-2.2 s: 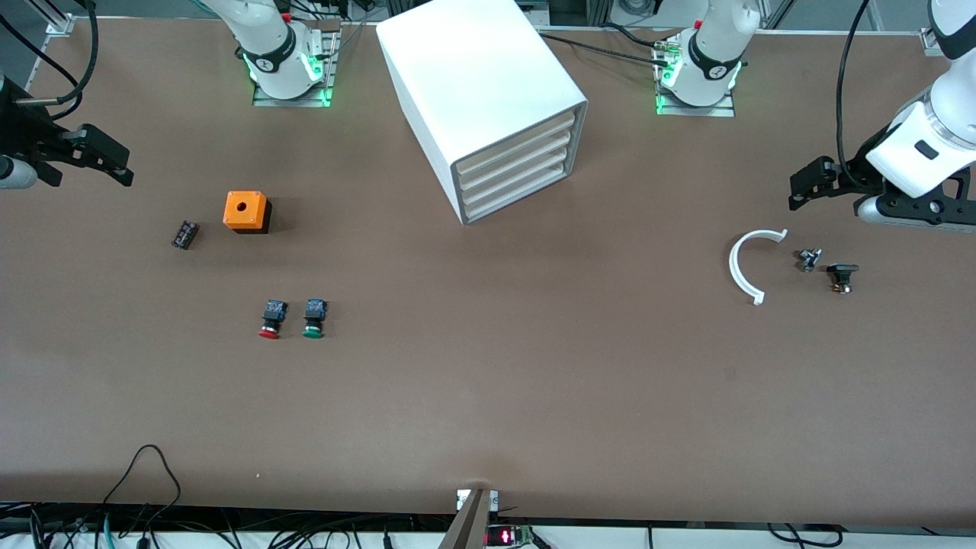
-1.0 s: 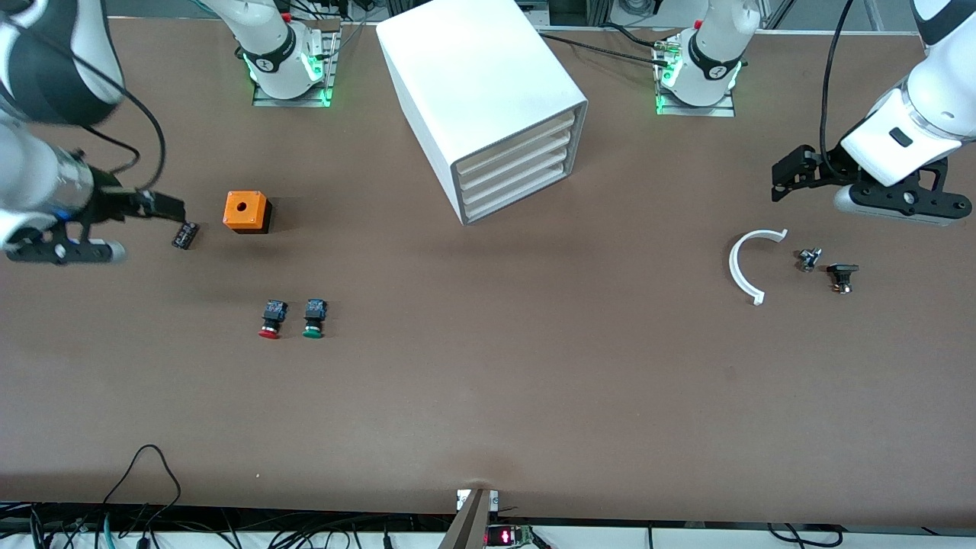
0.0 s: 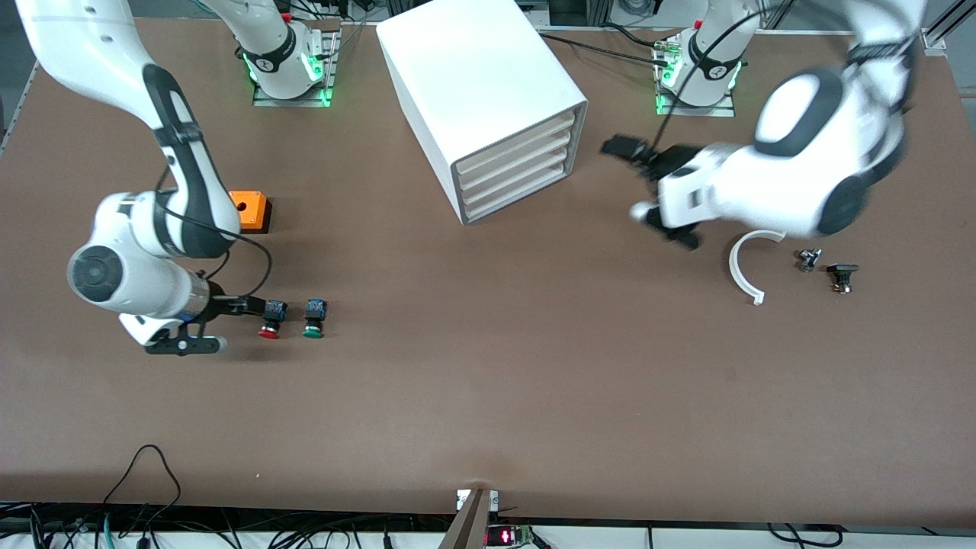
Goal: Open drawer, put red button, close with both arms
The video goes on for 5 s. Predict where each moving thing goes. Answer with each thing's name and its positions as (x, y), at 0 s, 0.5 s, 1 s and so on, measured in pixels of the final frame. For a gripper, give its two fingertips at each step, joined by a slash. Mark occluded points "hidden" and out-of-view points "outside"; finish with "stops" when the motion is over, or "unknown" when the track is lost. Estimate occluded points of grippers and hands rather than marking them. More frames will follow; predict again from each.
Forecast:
red push button: (273, 319) (273, 319) (273, 319) (275, 321) (279, 320) (286, 317) (321, 308) (380, 285) (452, 247) (513, 212) (543, 214)
white cabinet drawer: (493, 92) (493, 92) (493, 92) (493, 92) (493, 92) (494, 95) (511, 148) (531, 185) stops
robot's left gripper: (604, 147)/(639, 170) (544, 176)/(566, 204) (534, 171)/(543, 200) (527, 164)/(532, 183) (518, 151)/(523, 167) (517, 154)/(518, 157) (535, 192)/(536, 195) (555, 227)/(556, 230) (565, 228)/(572, 245) (616, 217)/(642, 232) (684, 241)/(730, 250)
robot's right gripper: (215, 311)/(258, 311) (246, 317)/(284, 318) (257, 316)/(288, 317) (267, 319)/(284, 319) (266, 317)/(283, 320) (280, 309)/(297, 316) (312, 298)/(329, 308) (372, 275)/(388, 288) (454, 226)/(469, 242) (513, 199)/(524, 216) (548, 206)/(557, 222)

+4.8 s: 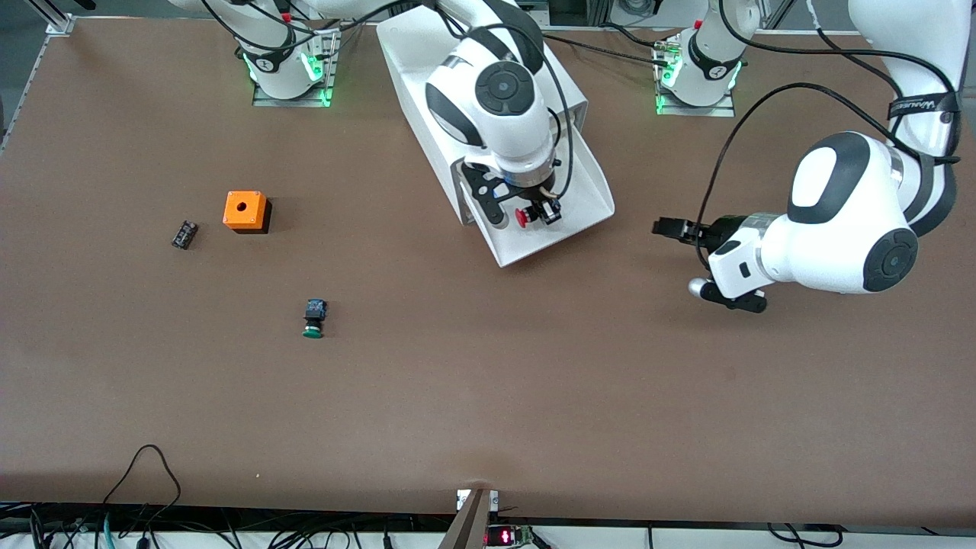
red push button: (537, 212) (551, 217) (551, 220) (551, 220) (551, 220) (551, 220) (551, 220) (551, 220) (551, 220) (538, 197) (525, 173)
white cabinet drawer: (531, 185) (531, 185) (531, 185) (531, 185) (531, 185) (531, 185) (531, 185) (531, 185) (531, 185) (518, 159) (506, 132)
robot's left gripper: (653, 227)/(692, 239) (698, 246)/(747, 256) (702, 248)/(753, 258) (702, 248)/(753, 258) (702, 248)/(752, 257) (683, 242)/(733, 244) (666, 240)/(714, 239) (613, 263)/(658, 259) (574, 264)/(616, 256) (548, 249)/(587, 236) (523, 210)/(563, 199)
robot's right gripper: (536, 202)/(545, 219) (551, 205)/(559, 223) (535, 208)/(553, 243) (468, 252)/(489, 292) (368, 279)/(402, 312) (278, 285)/(324, 303) (208, 268)/(259, 276) (168, 229)/(222, 236) (128, 202)/(184, 208) (132, 187)/(188, 193) (136, 188)/(192, 194)

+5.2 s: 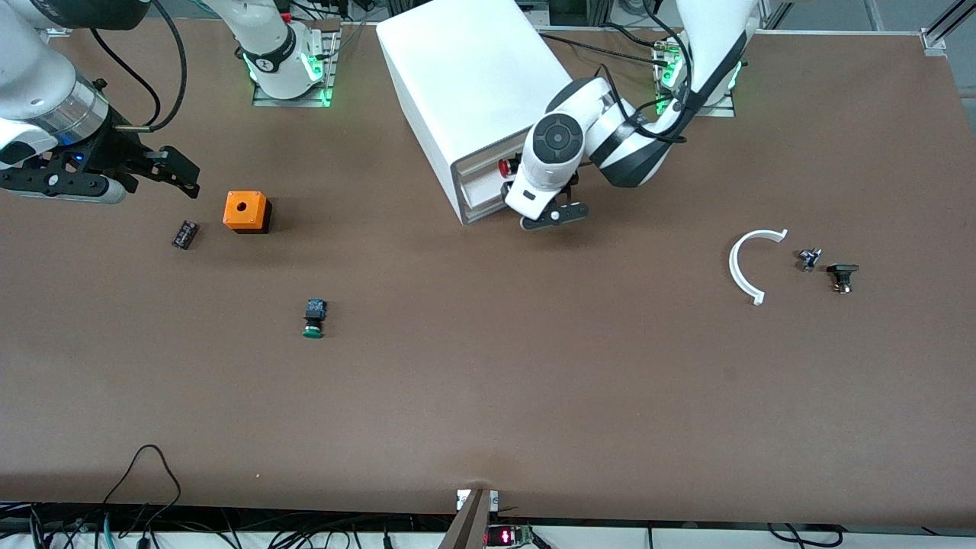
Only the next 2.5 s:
white cabinet drawer: (500, 120) (495, 102) (493, 96) stops
robot's left gripper: (515, 195)/(554, 186) (507, 184)/(546, 175) (504, 181)/(543, 171) (548, 214)/(593, 206) (640, 232)/(692, 235) (706, 206)/(762, 220)
robot's right gripper: (136, 189)/(193, 194) (121, 193)/(179, 198) (118, 204)/(176, 208) stops

